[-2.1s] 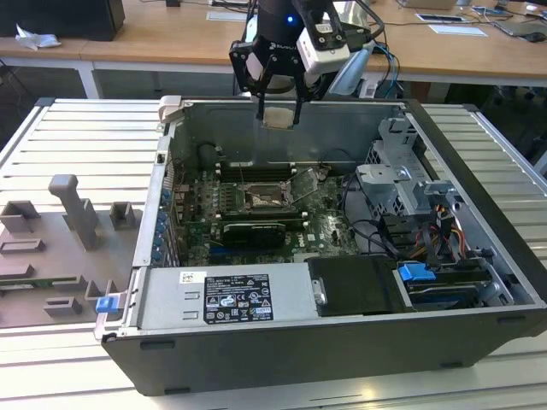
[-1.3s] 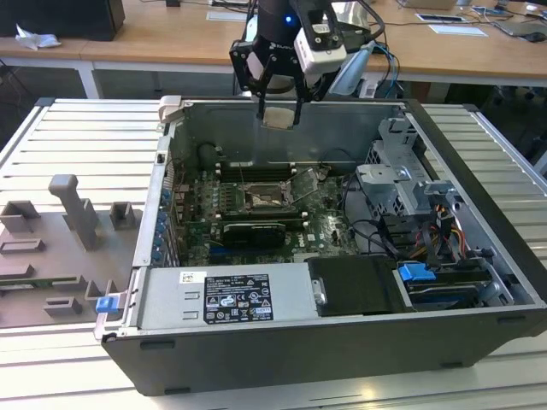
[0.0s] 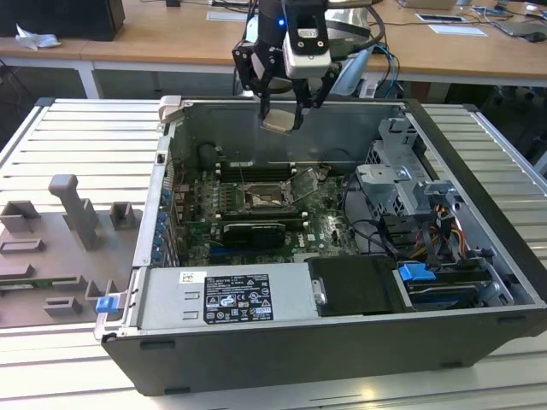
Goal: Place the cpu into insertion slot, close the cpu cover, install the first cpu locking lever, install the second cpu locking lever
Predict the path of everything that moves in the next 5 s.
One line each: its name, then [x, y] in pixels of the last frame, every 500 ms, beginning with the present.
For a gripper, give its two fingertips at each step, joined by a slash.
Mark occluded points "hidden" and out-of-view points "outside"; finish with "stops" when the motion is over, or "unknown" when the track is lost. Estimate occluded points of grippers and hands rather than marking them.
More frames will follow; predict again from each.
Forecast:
square silver CPU chip: [279, 121] [279, 122] [279, 123] [279, 124] [279, 125] [279, 127] [279, 128] [279, 129] [279, 130] stops
gripper: [295, 127]/[266, 120] [295, 129]/[268, 120] [296, 130]/[269, 120] [296, 131]/[269, 121] [295, 133]/[270, 121] [295, 135]/[271, 123] [295, 137]/[272, 124] [295, 138]/[272, 125] [295, 139]/[272, 125] stops

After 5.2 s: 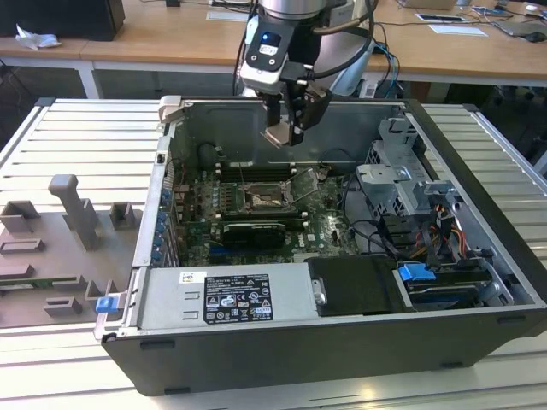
square silver CPU chip: [279, 134] [279, 136] [279, 137] [278, 140] [278, 145] [277, 149] [276, 152] [276, 154] [275, 158] [273, 162] [270, 167]
gripper: [293, 144]/[274, 129] [293, 146]/[275, 131] [292, 149]/[276, 132] [291, 150]/[277, 133] [290, 156]/[276, 139] [288, 161]/[276, 143] [287, 164]/[278, 146] [286, 166]/[279, 147] [284, 171]/[278, 152] [278, 176]/[273, 157] [276, 180]/[272, 161]

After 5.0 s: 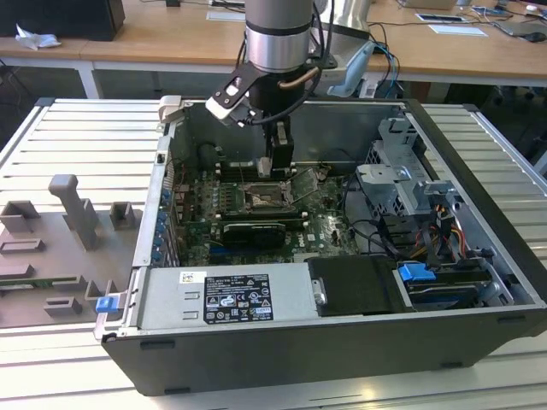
square silver CPU chip: [270, 167] [268, 170] [266, 175] [265, 181] [265, 187] [265, 190] stops
gripper: [276, 180]/[272, 161] [272, 183]/[268, 165] [271, 187]/[268, 169] [270, 193]/[267, 175] [270, 199]/[266, 181] [269, 202]/[267, 184] [268, 204]/[266, 186] stops

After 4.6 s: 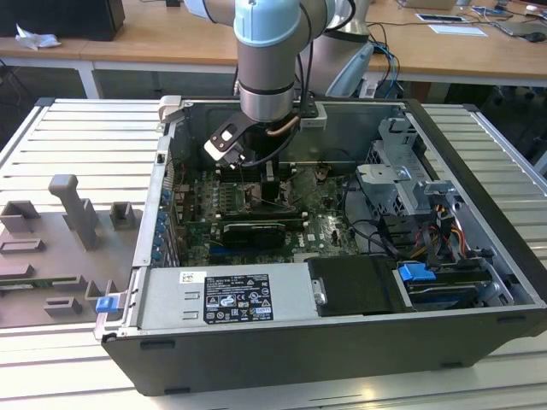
gripper: [268, 206]/[266, 188] [268, 206]/[266, 189] [268, 207]/[266, 190] [268, 207]/[266, 189] [269, 208]/[266, 188] [270, 208]/[267, 188] [270, 207]/[267, 190] [270, 208]/[267, 188] [270, 204]/[267, 184] [270, 199]/[268, 189] [269, 195]/[269, 192]

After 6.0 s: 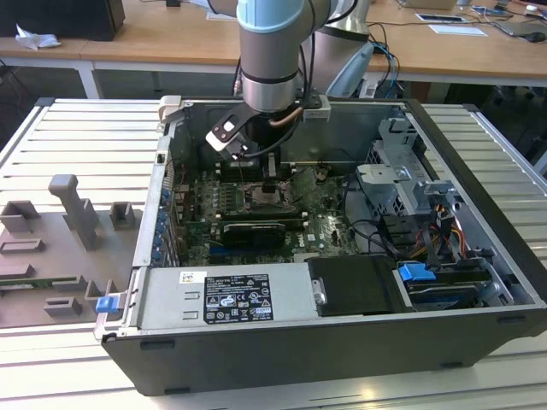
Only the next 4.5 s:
gripper: [269, 192]/[269, 192] [271, 192]/[271, 192] [272, 188]/[272, 187] [273, 171]/[273, 170] [277, 168]/[277, 168] [285, 170]/[285, 169] [287, 171]/[287, 170] [298, 173]/[298, 173] [313, 173]/[313, 173] [322, 173]/[322, 173]

